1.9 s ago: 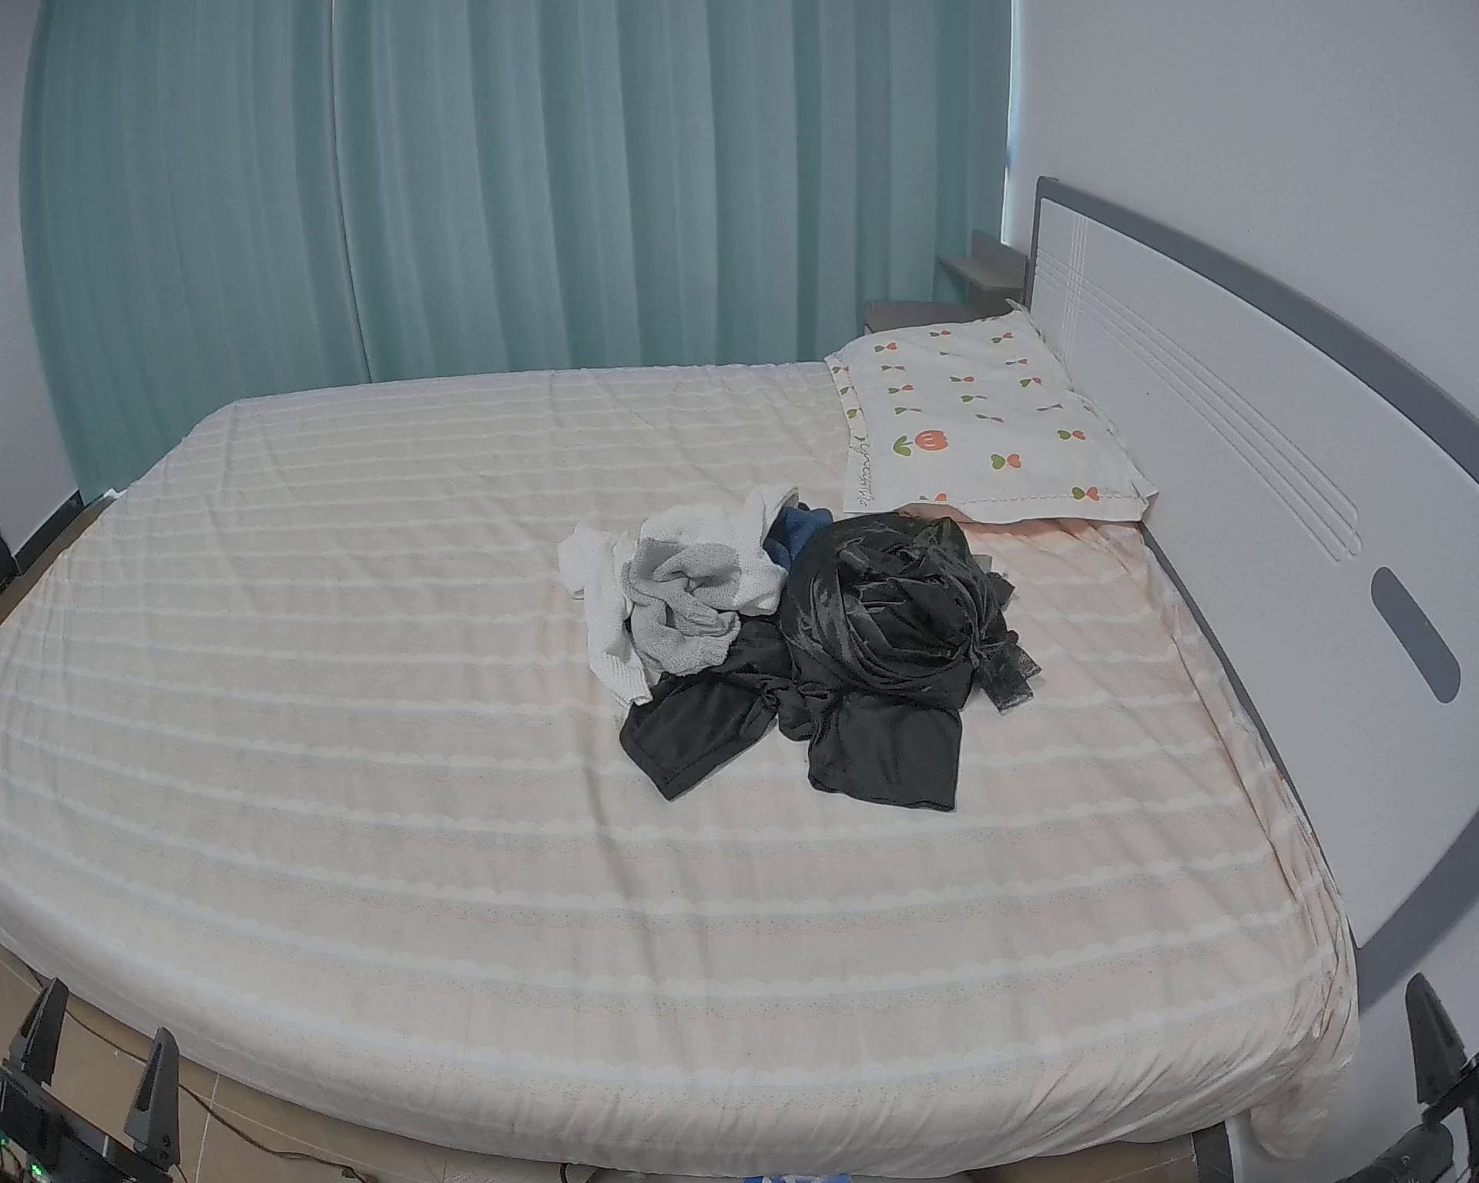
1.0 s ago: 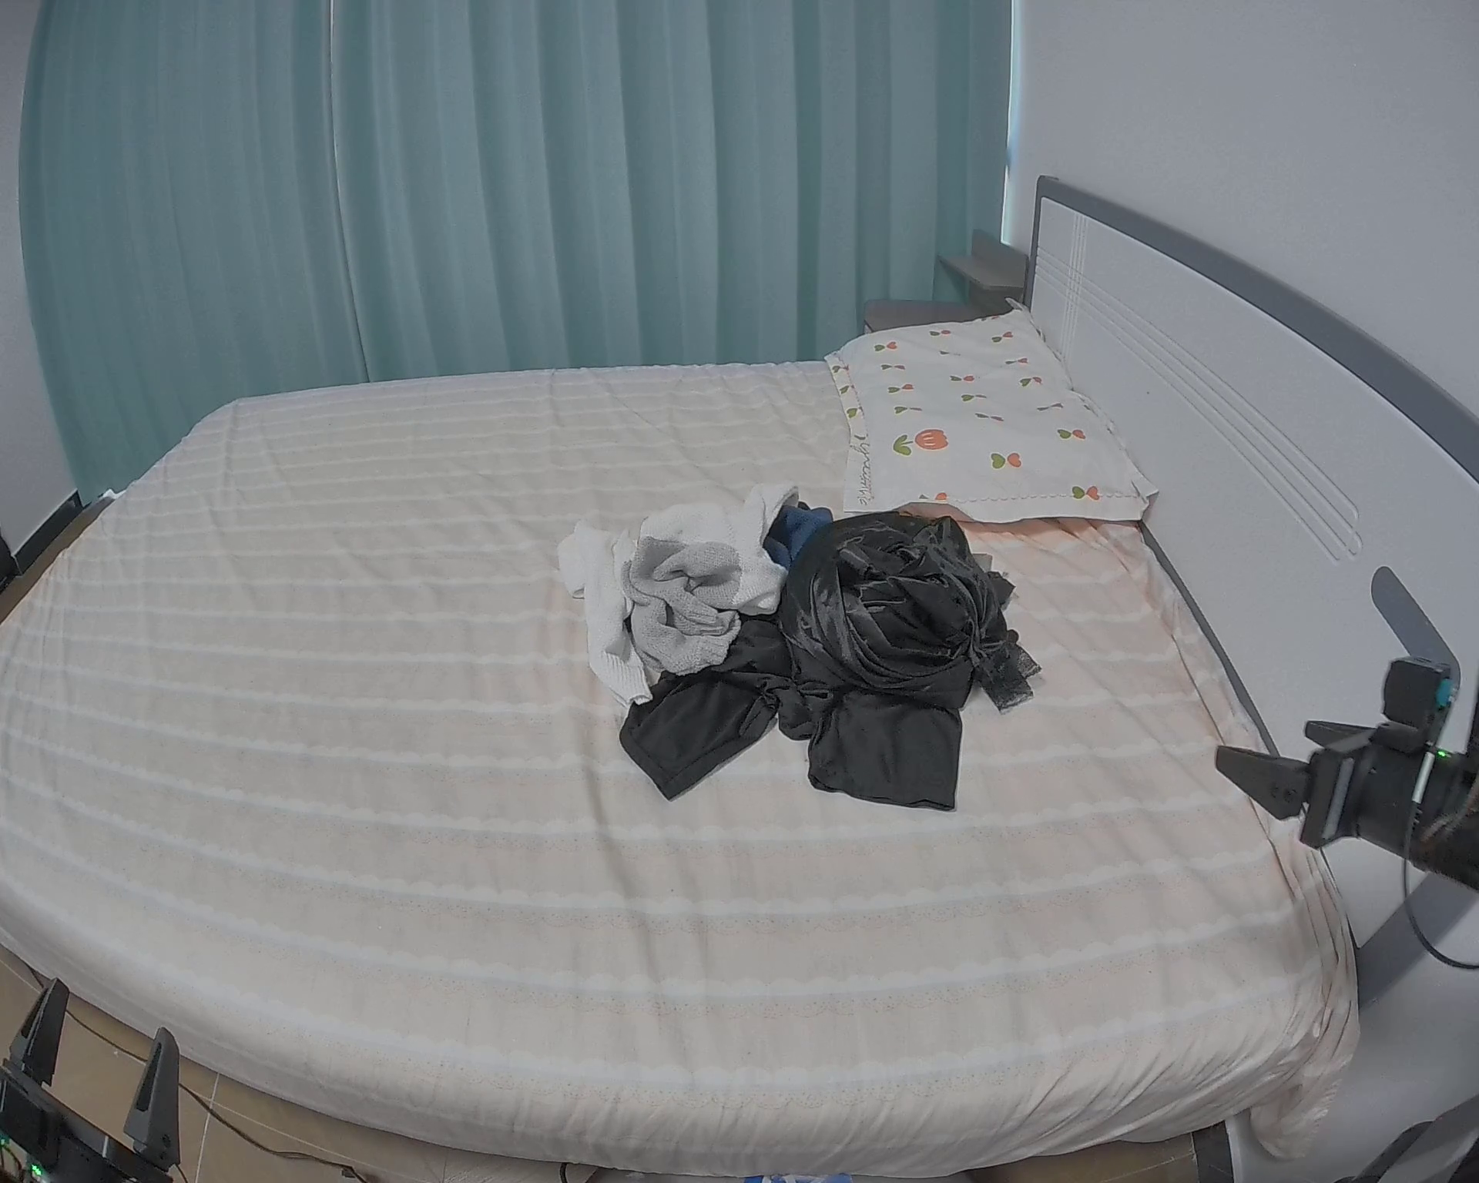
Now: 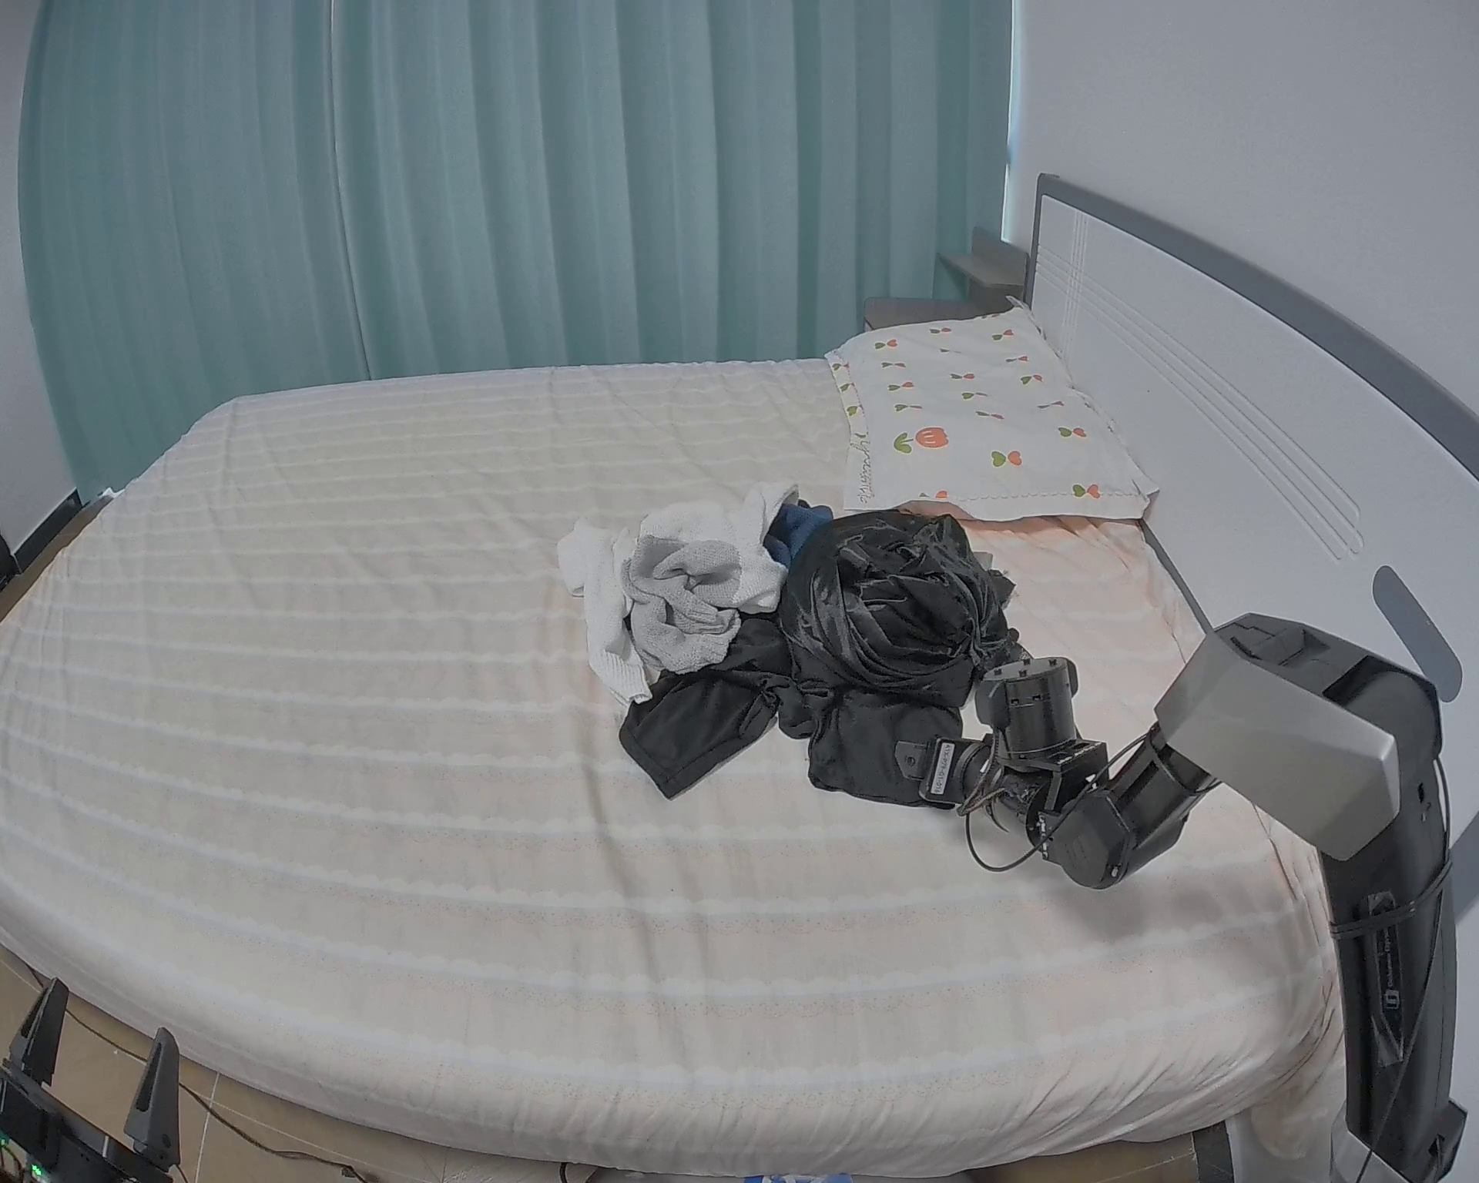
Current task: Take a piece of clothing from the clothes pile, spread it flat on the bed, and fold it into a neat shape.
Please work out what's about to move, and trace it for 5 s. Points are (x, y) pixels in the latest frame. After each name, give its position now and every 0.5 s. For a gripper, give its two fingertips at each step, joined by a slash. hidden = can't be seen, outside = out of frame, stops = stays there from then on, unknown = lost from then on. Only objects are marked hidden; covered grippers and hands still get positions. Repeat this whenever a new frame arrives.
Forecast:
robot's left gripper: (63, 984)/(166, 1033) (62, 984)/(165, 1033) (63, 984)/(165, 1033) (62, 983)/(166, 1033) (70, 984)/(174, 1040) (56, 913)/(155, 962) (195, 831)/(301, 848) (400, 782)/(508, 762) (572, 778)/(668, 750) (617, 771)/(706, 737) (645, 780)/(732, 746)
robot's right gripper: (906, 741)/(998, 755) (887, 743)/(974, 757) (894, 753)/(918, 759) (934, 744)/(939, 747) (961, 759)/(967, 761) (957, 761)/(963, 763) (954, 768)/(960, 770) (955, 770)/(961, 772) (961, 777)/(966, 779) stops

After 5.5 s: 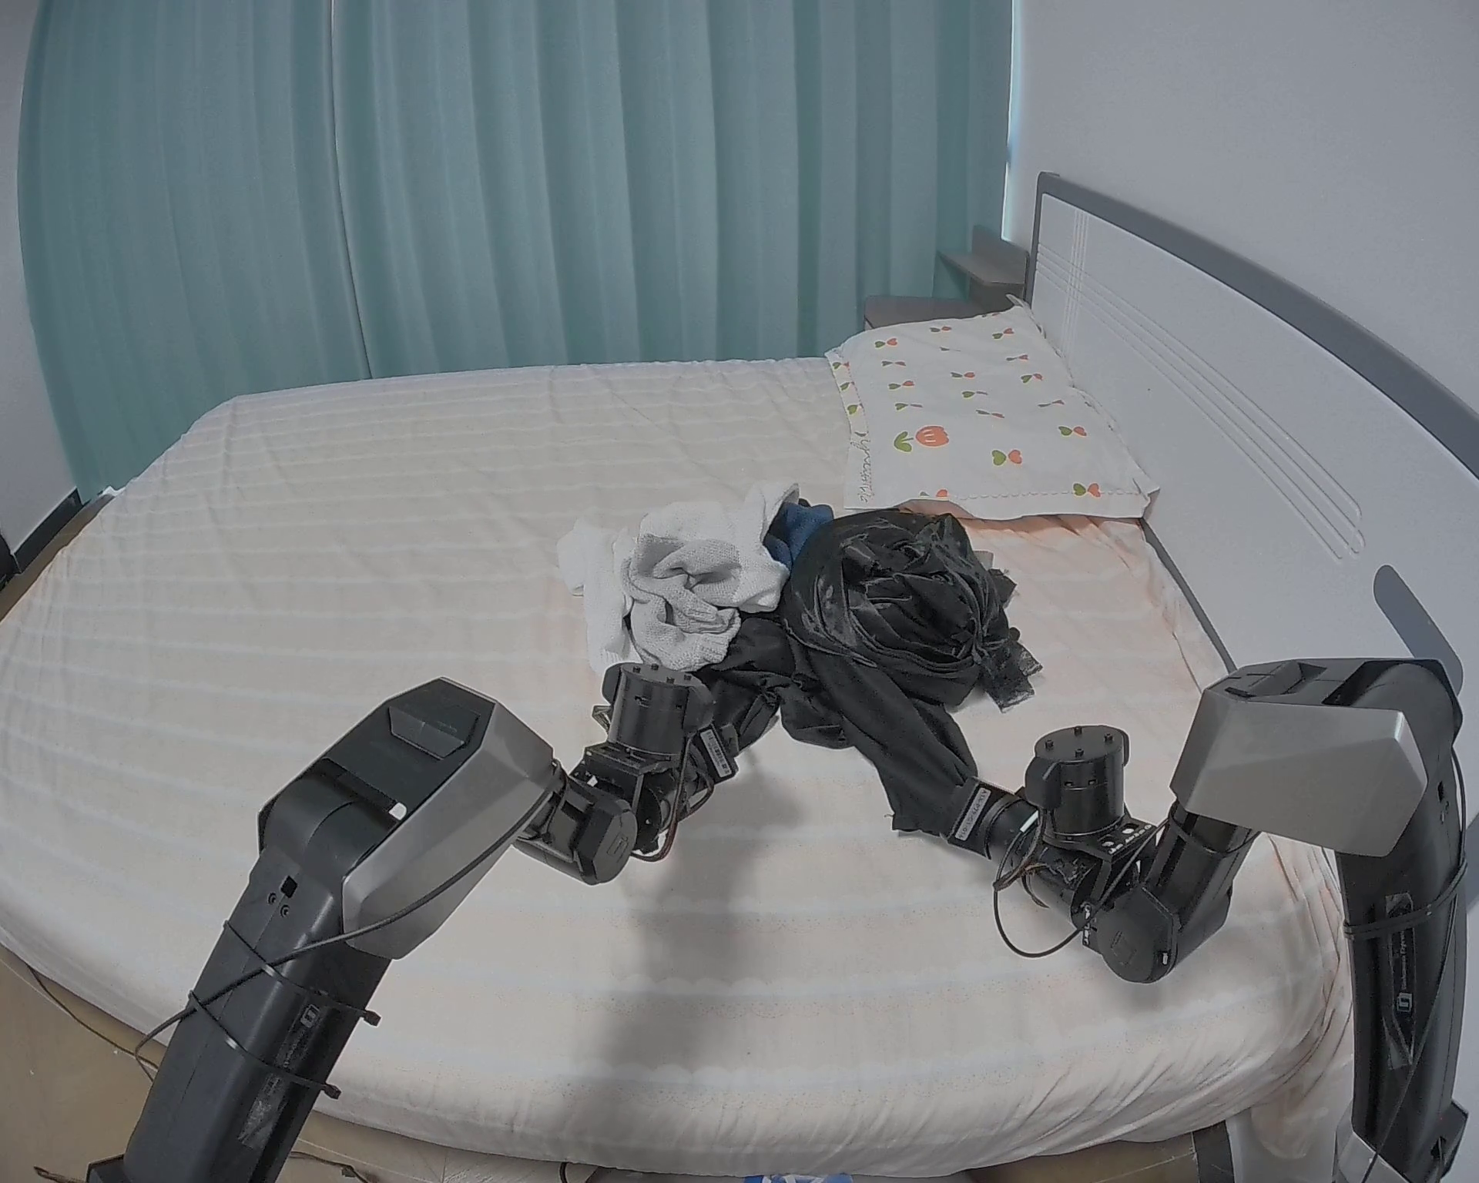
black T-shirt: (811, 714) (798, 703) (784, 693) (772, 735) (769, 761) (770, 772) (777, 766) (789, 761) (800, 763) (800, 780) (798, 793)
robot's left gripper: (662, 763)/(726, 736) (656, 771)/(662, 768) (597, 576)/(603, 571) (553, 607)/(560, 602) (572, 691)/(579, 687) (570, 699)/(577, 694) (552, 688)/(559, 683) (531, 667)/(538, 662) (517, 657)/(524, 652) (504, 655)/(511, 650) (494, 649)/(501, 644)
robot's right gripper: (962, 786)/(968, 788) (958, 751)/(964, 754) (1000, 561)/(1005, 564) (1017, 547)/(1022, 550) (999, 621)/(1004, 624) (969, 629)/(975, 632) (974, 624)/(979, 627) (977, 613)/(983, 616) (977, 599)/(982, 602) (953, 590)/(959, 592) (951, 588)/(957, 591)

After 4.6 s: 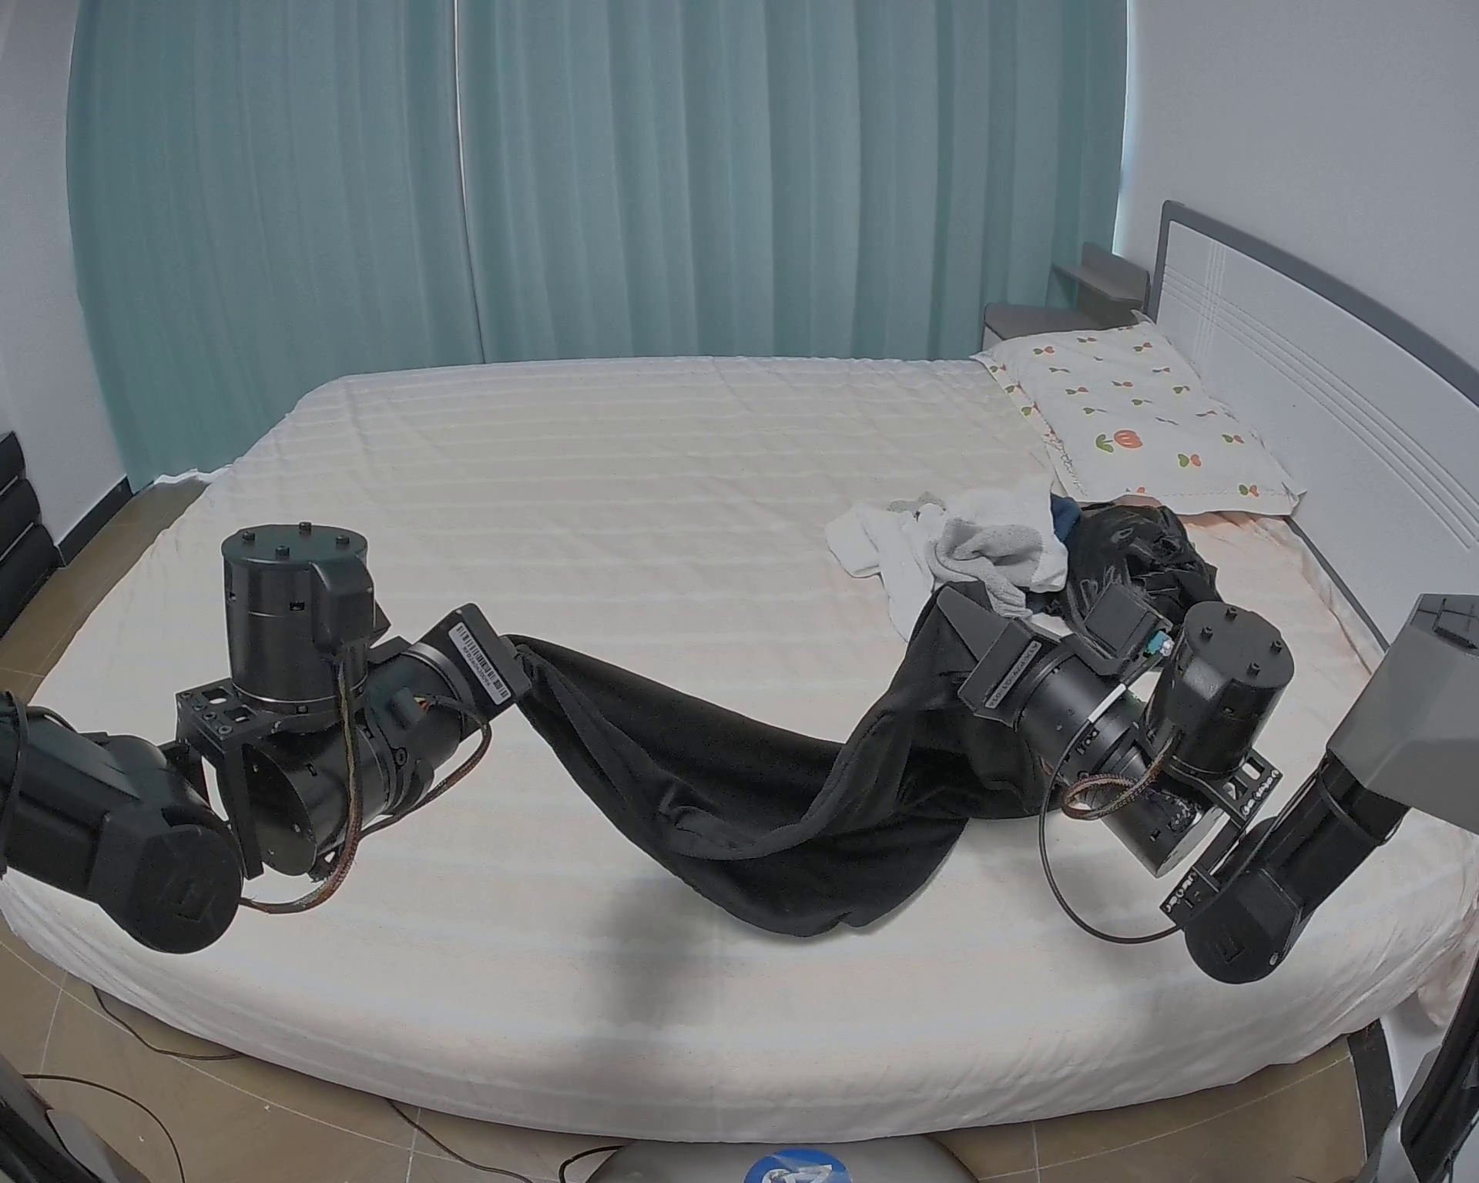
black T-shirt: (800, 783) (797, 795) (800, 806) (807, 818) (814, 829) (844, 774) (872, 704) (873, 643) (860, 702) (848, 756) (848, 799)
robot's left gripper: (503, 655)/(509, 650) (491, 647)/(498, 642) (482, 647)/(489, 642) (481, 668)/(487, 663) (495, 697)/(502, 692) (483, 665)/(490, 660) (395, 421)/(400, 411) (448, 422)/(454, 414) (522, 539)/(527, 533) (561, 552)/(566, 547) (540, 590)/(608, 519)
robot's right gripper: (952, 589)/(958, 592) (952, 586)/(957, 589) (957, 587)/(963, 589) (978, 601)/(984, 604) (1027, 659)/(1032, 662) (1151, 592)/(1155, 595) (1341, 118)/(1342, 128) (1172, 99)/(1176, 106) (1081, 299)/(1086, 304) (1087, 452)/(1092, 456) (1044, 509)/(1109, 552)

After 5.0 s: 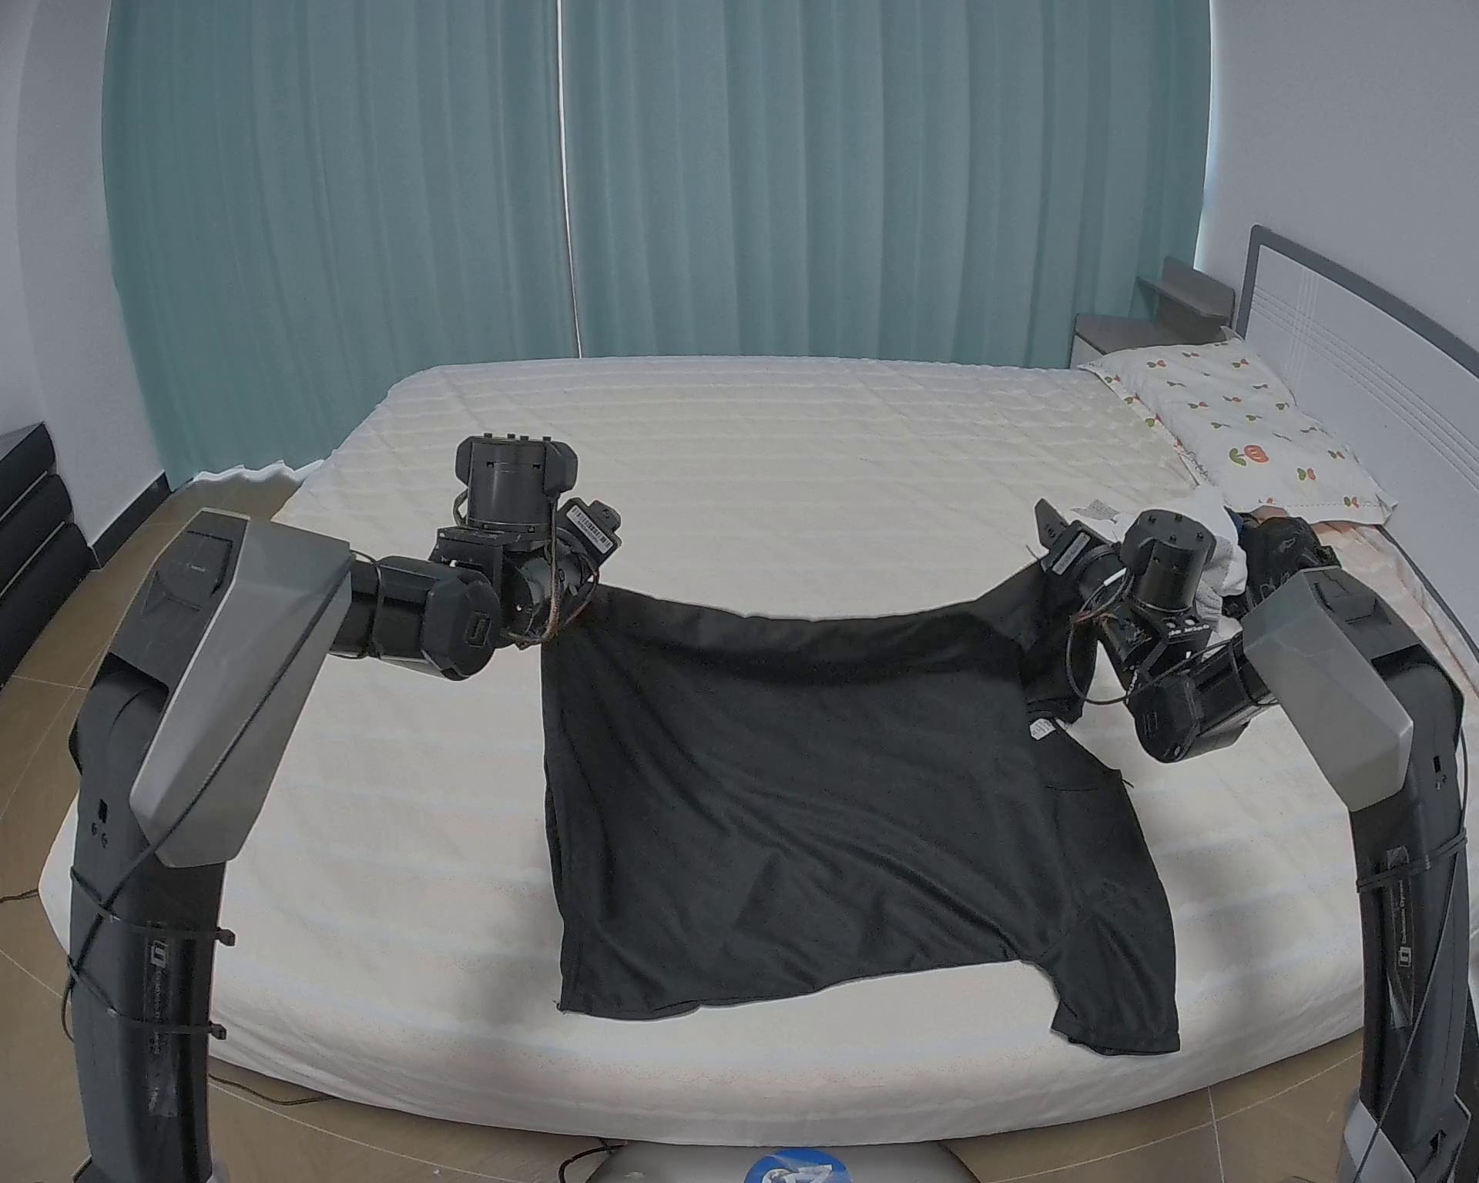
black T-shirt: (848, 799) (850, 824) (850, 834) (850, 834) (850, 809) (848, 790) (848, 790) (842, 793) (833, 797) stops
robot's left gripper: (540, 590)/(608, 519) (507, 652)/(579, 585) (499, 771)/(578, 703) (479, 954)/(571, 899) (521, 992)/(617, 938) (552, 943)/(644, 888) (594, 931)/(603, 927) (524, 969)/(529, 966) (488, 978)/(494, 975) stops
robot's right gripper: (1044, 509)/(1109, 552) (1042, 581)/(1111, 623) (1066, 637)/(1133, 680) (1093, 780)/(1157, 816) (1130, 850)/(1190, 884) (1131, 848)/(1191, 882) (1137, 843)/(1196, 878) (1150, 842)/(1209, 876) (1101, 857)/(1164, 886) (1080, 872)/(1144, 899) (1143, 919)/(1147, 921)

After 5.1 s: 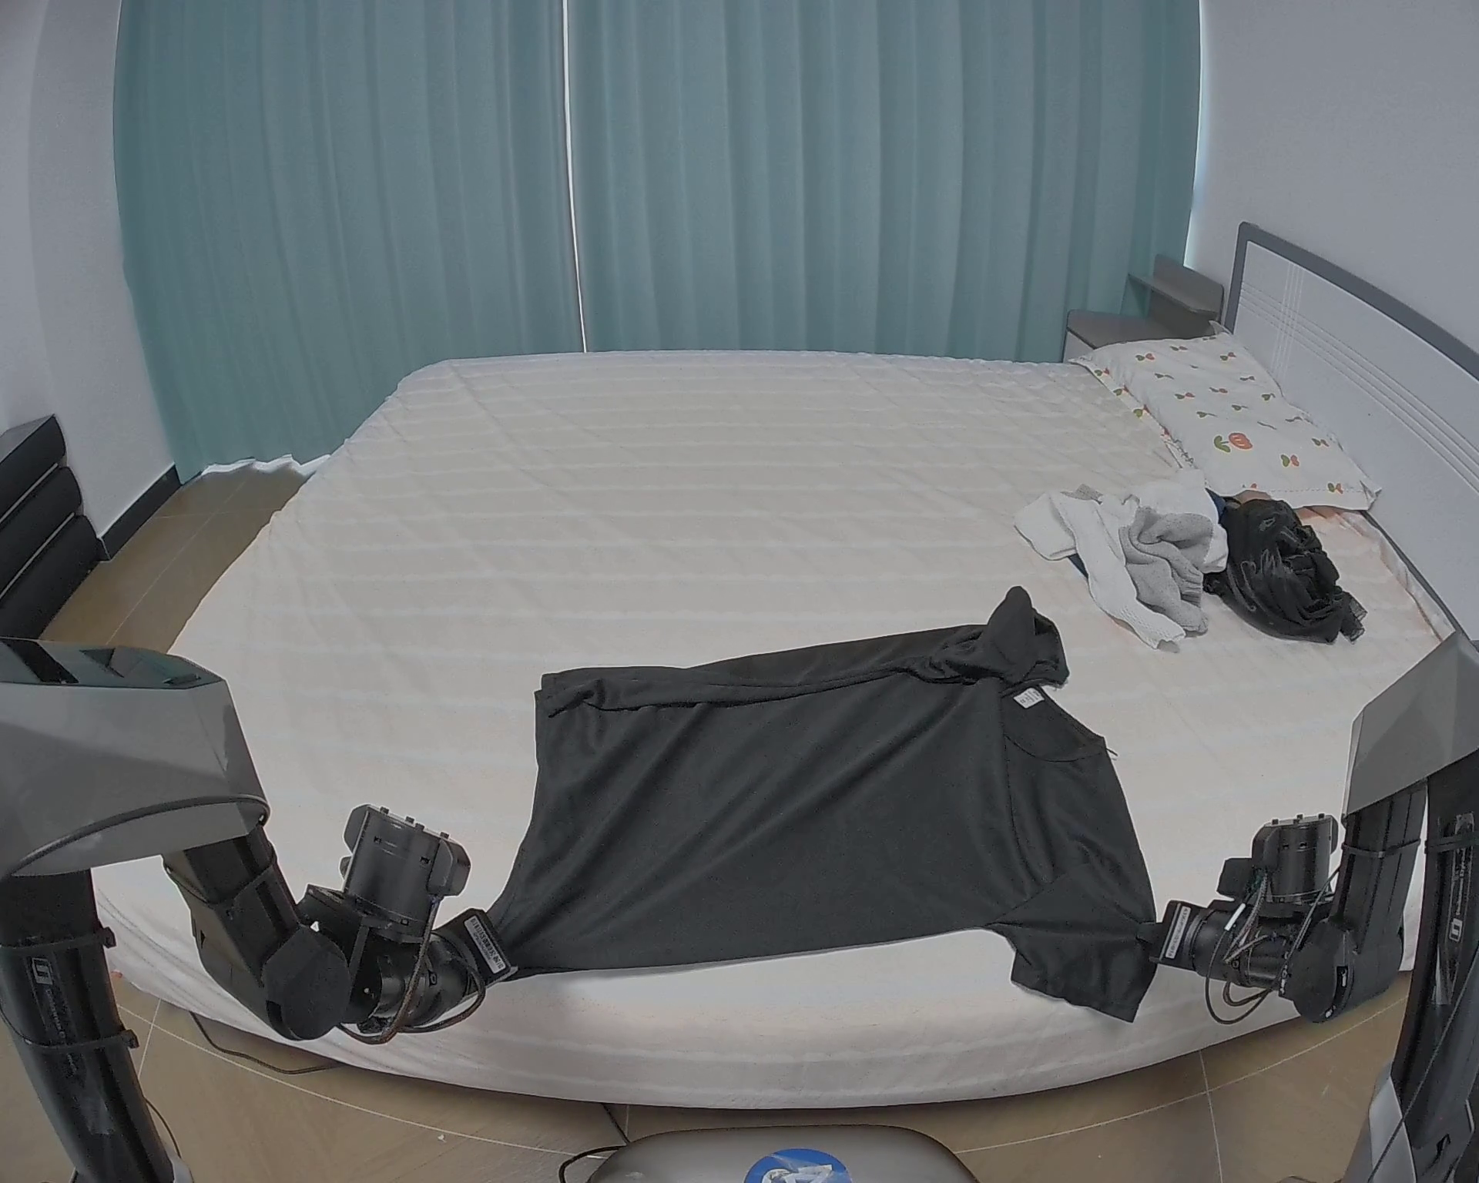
black T-shirt: (830, 804) (830, 816) (830, 827) (832, 840) (831, 865) (827, 870) (814, 889) (801, 907) (790, 922) stops
robot's left gripper: (482, 969)/(487, 966) (471, 997)/(479, 993) (441, 987)/(531, 939) (432, 932)/(518, 876) (433, 925)/(519, 868) (440, 925)/(525, 866) (438, 931)/(522, 871) (436, 932)/(519, 872) (447, 906)/(521, 834) (454, 919)/(527, 848) (454, 928)/(527, 858)
robot's right gripper: (1146, 928)/(1150, 928) (1161, 945)/(1165, 945) (1130, 891)/(1191, 920) (1151, 780)/(1203, 820) (1118, 789)/(1174, 825) (1104, 801)/(1161, 836) (1086, 799)/(1147, 834) (1030, 758)/(1091, 804) (980, 699)/(1042, 754) (953, 704)/(1016, 755) (984, 711)/(988, 714)

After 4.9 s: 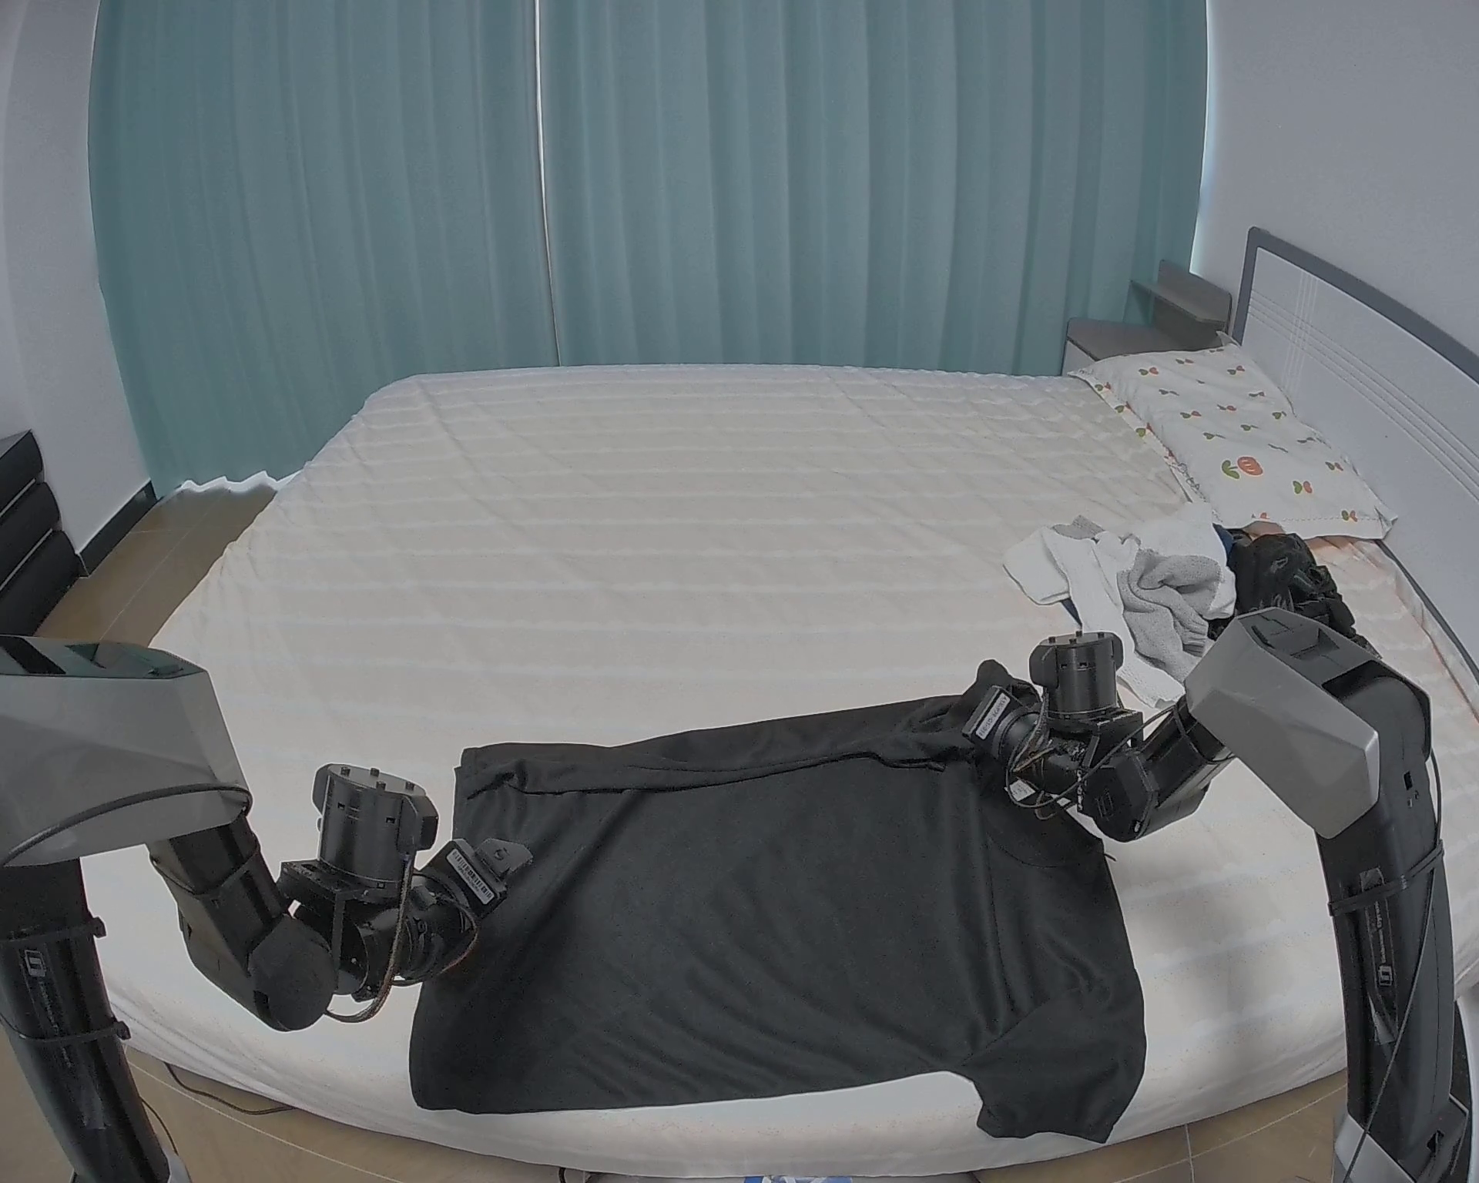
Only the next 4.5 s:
black T-shirt: (790, 920) (790, 910) (788, 908) (788, 908) (788, 908) (788, 908) (788, 908) (781, 892) stops
robot's left gripper: (453, 926)/(527, 857) (455, 929)/(526, 858) (456, 929)/(524, 854) (432, 857)/(498, 782) (443, 779)/(510, 712) (463, 787)/(529, 725) (494, 747)/(500, 742) (461, 693)/(464, 690) (451, 691)/(454, 687) (444, 698)/(447, 694)
robot's right gripper: (981, 717)/(984, 720) (976, 631)/(979, 633) (907, 598)/(979, 636) (957, 662)/(1027, 699) (984, 673)/(1055, 712) (991, 675)/(1059, 715) (999, 673)/(1066, 716) (1015, 690)/(1079, 732) (1012, 703)/(1074, 744) (1029, 716)/(1035, 721)

